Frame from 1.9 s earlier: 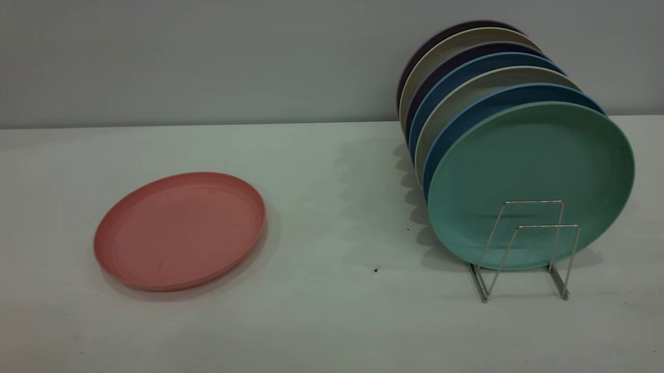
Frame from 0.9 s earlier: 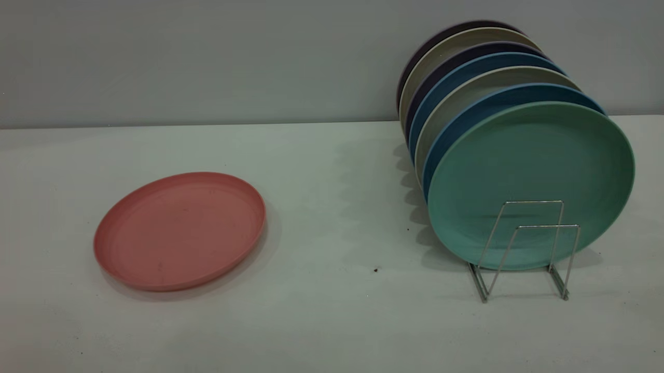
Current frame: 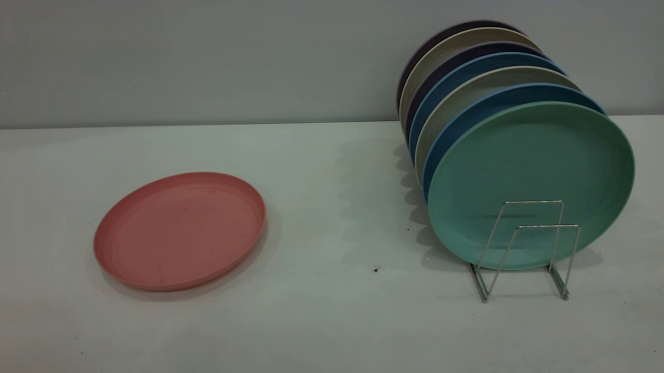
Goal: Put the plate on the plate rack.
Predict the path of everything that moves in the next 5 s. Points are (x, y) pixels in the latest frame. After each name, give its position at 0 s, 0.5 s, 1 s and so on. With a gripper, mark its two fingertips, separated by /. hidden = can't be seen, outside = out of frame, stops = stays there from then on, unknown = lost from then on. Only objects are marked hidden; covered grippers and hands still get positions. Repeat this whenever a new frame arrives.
pink plate: (179, 231) (179, 231) (179, 231) (179, 231) (179, 231) (179, 231) (179, 231) (179, 231) (177, 236) (173, 242) (170, 248)
robot's left gripper: outside outside outside outside outside (20, 198)/(65, 189) (55, 238)/(95, 231) (66, 250)/(104, 243) (81, 252)/(107, 248) (92, 239)/(99, 238) (97, 245)/(98, 245)
robot's right gripper: outside outside outside outside outside (601, 93)/(618, 95) (572, 92)/(588, 95) (571, 92)/(587, 95) stops

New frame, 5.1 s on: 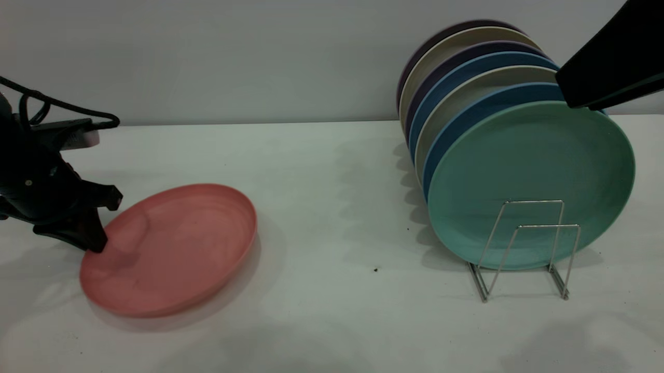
pink plate: (169, 250) (180, 261) (191, 271) (214, 244) (240, 245) (266, 246) (284, 246) (298, 243) (311, 240) (319, 243) (326, 254)
robot's left gripper: (97, 247)/(99, 247) (99, 199)/(100, 200) (140, 197)/(141, 198) (168, 154)/(168, 154) (204, 133)/(205, 133) (218, 135)/(218, 135) (236, 137)/(236, 138) (240, 136)/(240, 136) (255, 130)/(256, 131) (259, 129)/(260, 130) (256, 133)/(262, 141)
robot's right gripper: (567, 89)/(583, 93) (567, 94)/(582, 96) (552, 135)/(565, 135) (520, 128)/(532, 128) (456, 172)/(472, 169) (418, 181)/(441, 180) (412, 175)/(434, 173) (405, 185)/(429, 183) (381, 180)/(403, 184) (397, 183)/(400, 183) (400, 191)/(403, 191)

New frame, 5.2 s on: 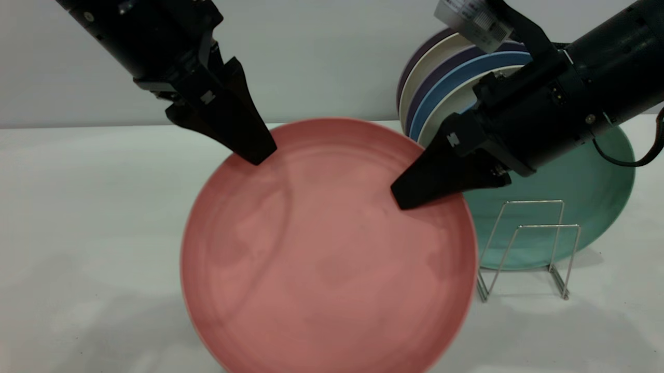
pink plate: (329, 258) (354, 286) (441, 270) (502, 231) (532, 196) (557, 165) (574, 138) (564, 127) (555, 116) (547, 119) (546, 149)
robot's left gripper: (249, 134)/(265, 155) (166, 164)/(187, 192) (86, 142)/(122, 166) (54, 122)/(98, 145) (62, 118)/(104, 140) (107, 133)/(132, 144) (128, 144)/(146, 153) stops
robot's right gripper: (402, 196)/(404, 195) (417, 217)/(419, 216) (477, 184)/(480, 182) (539, 140)/(541, 137) (577, 116)/(579, 113) (599, 77)/(601, 73) (597, 35)/(598, 30) outside (561, 9)/(561, 3) (542, 43)/(541, 37) (541, 59)/(541, 54)

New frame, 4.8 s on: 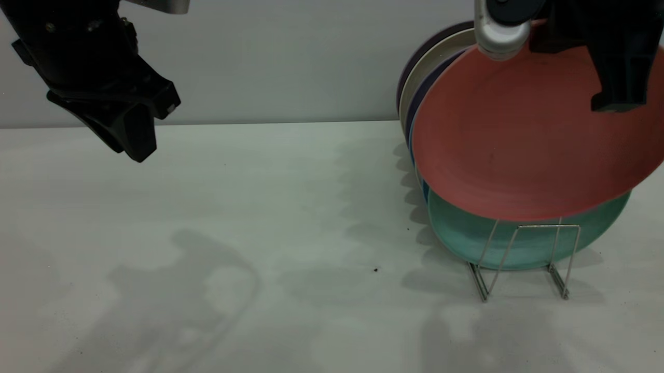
pink plate: (543, 124) (550, 175) (543, 180) (537, 197) (532, 213) (528, 226) stops
wire rack with coloured plates: (510, 157) (510, 166) stops
robot's left gripper: (128, 144)/(146, 153) (129, 144)/(147, 153) (129, 145)/(147, 153) (129, 145)/(147, 153) (129, 145)/(147, 153) (108, 75)/(127, 83) (42, 16)/(64, 24) outside outside outside outside
robot's right gripper: (540, 43)/(540, 37) (547, 100)/(547, 94) (542, 104)/(542, 98) (535, 126)/(535, 116) (530, 136)/(533, 106) (535, 108)/(542, 79) (610, 12)/outside outside outside outside outside

